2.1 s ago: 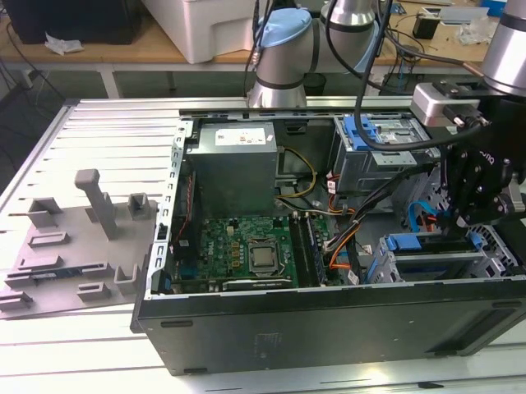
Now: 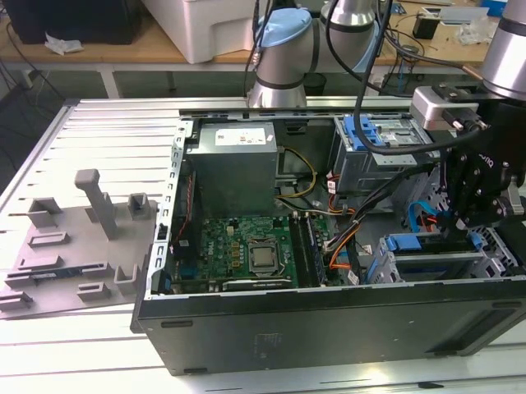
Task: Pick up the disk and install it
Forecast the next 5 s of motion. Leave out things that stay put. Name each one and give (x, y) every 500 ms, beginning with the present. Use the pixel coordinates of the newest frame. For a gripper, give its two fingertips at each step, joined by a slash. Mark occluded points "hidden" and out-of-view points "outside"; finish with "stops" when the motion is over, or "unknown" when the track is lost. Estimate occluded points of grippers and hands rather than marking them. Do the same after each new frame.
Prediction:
gripper: (452, 229)/(454, 233) (452, 229)/(455, 233) (449, 219)/(462, 238) (449, 218)/(462, 237) (450, 216)/(463, 235) (450, 211)/(463, 230) (453, 205)/(468, 223) (453, 199)/(468, 215) (453, 195)/(469, 210) stops

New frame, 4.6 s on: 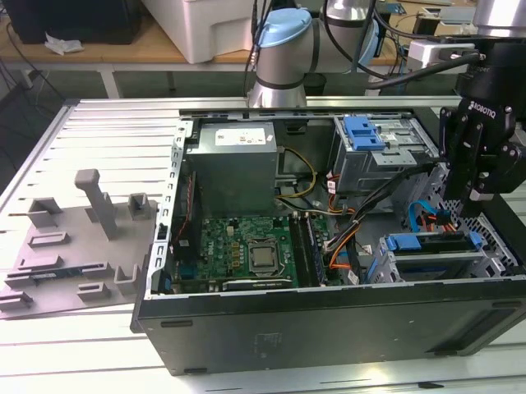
gripper: (454, 195)/(469, 210) (454, 195)/(469, 210) (453, 195)/(469, 210) (453, 194)/(468, 209) (449, 195)/(464, 209) (445, 195)/(459, 210) (444, 195)/(459, 210) (439, 196)/(454, 210) (439, 201)/(453, 217) stops

